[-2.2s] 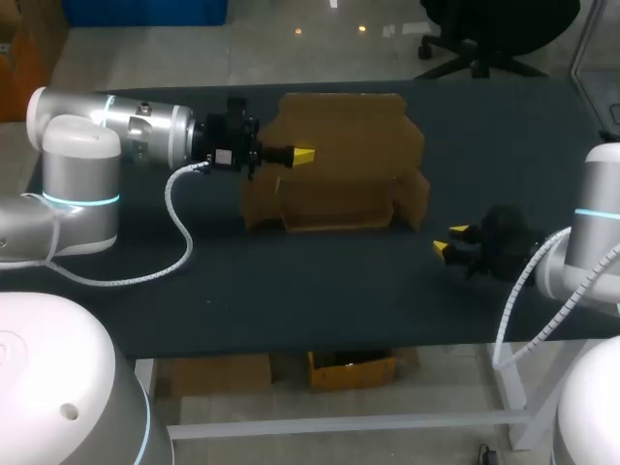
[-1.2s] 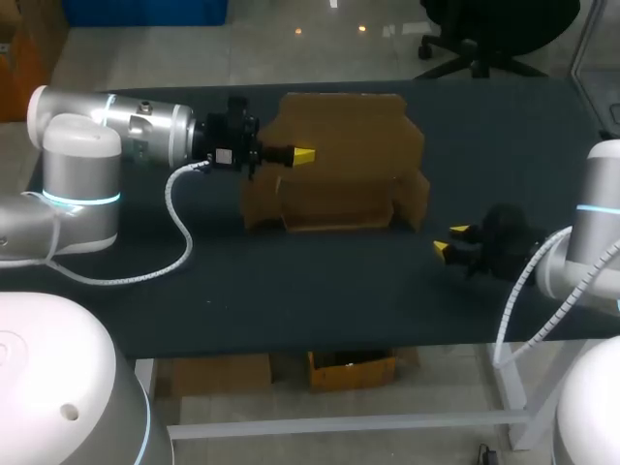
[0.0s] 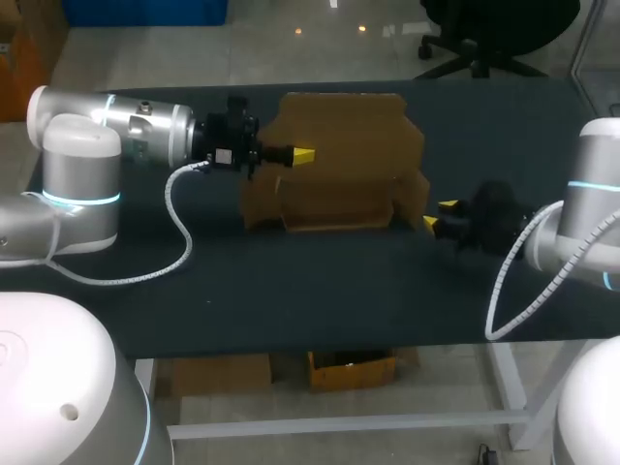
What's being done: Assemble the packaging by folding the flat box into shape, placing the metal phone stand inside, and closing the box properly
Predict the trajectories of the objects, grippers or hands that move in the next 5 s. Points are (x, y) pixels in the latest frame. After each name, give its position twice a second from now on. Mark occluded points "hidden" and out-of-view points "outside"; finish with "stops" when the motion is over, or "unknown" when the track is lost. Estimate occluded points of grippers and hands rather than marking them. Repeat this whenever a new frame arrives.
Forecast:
robot's right gripper: (440, 213) (427, 205) (424, 205) (417, 207) (408, 208) (396, 208) (389, 212) (402, 226) (422, 231) (439, 221) (440, 211)

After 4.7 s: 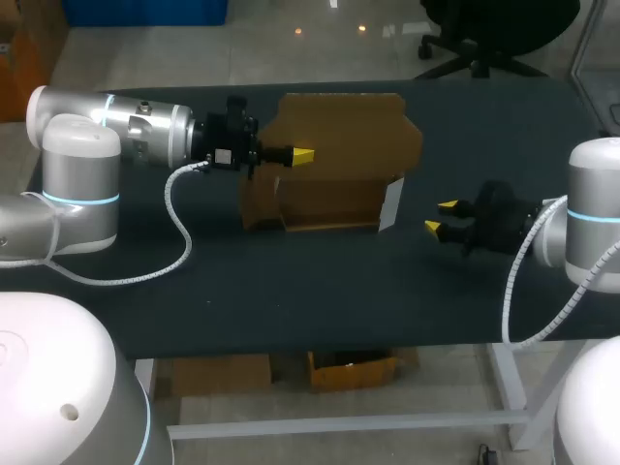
robot's right gripper: (441, 216) (437, 210) (432, 208) (423, 201) (413, 195) (404, 194) (399, 197) (397, 198) (397, 199) (400, 206) (393, 205)

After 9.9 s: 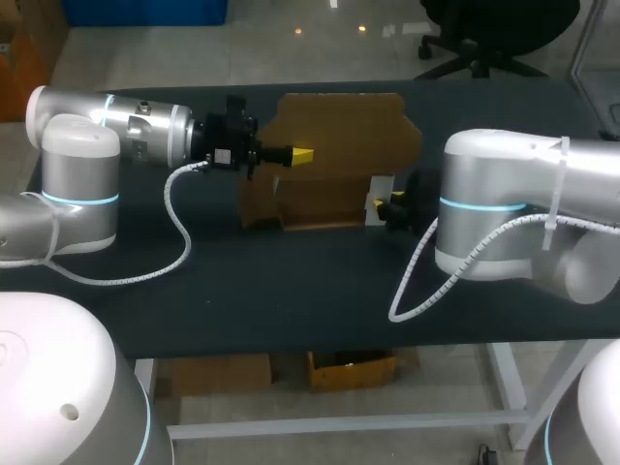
robot's right gripper: (390, 201) (391, 201) (393, 201) (393, 199) (390, 196) (390, 196) (389, 195) (387, 193) (390, 193) (388, 190) (386, 185)

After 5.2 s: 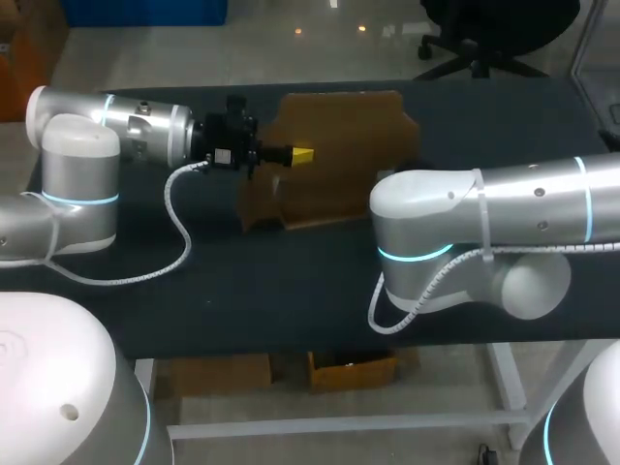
cardboard box: (330, 160) (330, 160) (336, 163) (342, 166) (354, 175) (363, 176) (368, 174) (373, 170) (382, 160) (391, 152) (389, 149)
robot's left gripper: (304, 153) (304, 152) (305, 152) (289, 139) (274, 131) (256, 133) (231, 138) (228, 135) (224, 135) (209, 139) (203, 146)
robot's right gripper: (387, 185) (386, 185) (385, 186) (392, 188) (401, 186) (409, 186) (409, 192) (416, 191) (427, 189) (439, 185) (438, 186)

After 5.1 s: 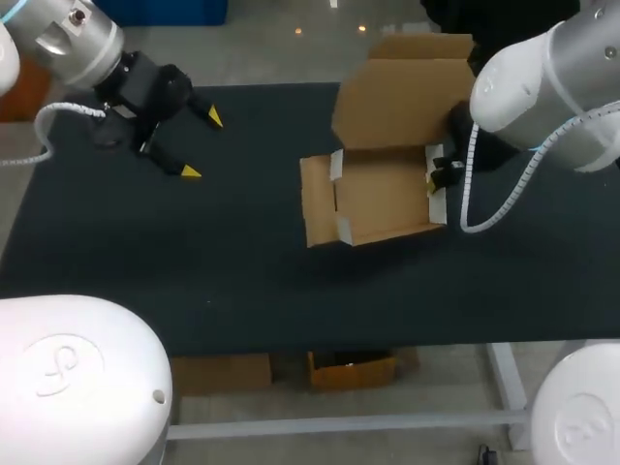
cardboard box: (388, 148) (379, 151) (370, 153) (363, 155) (357, 158) (353, 166) (350, 173) (345, 179) (341, 183) (339, 187) (340, 191)
robot's left gripper: (203, 145) (202, 144) (206, 156) (207, 158) (211, 158) (207, 165) (208, 172) stops
robot's right gripper: (438, 186) (435, 185) (433, 199) (432, 204) (428, 205) (423, 209) (420, 216) (414, 219) (412, 225) stops

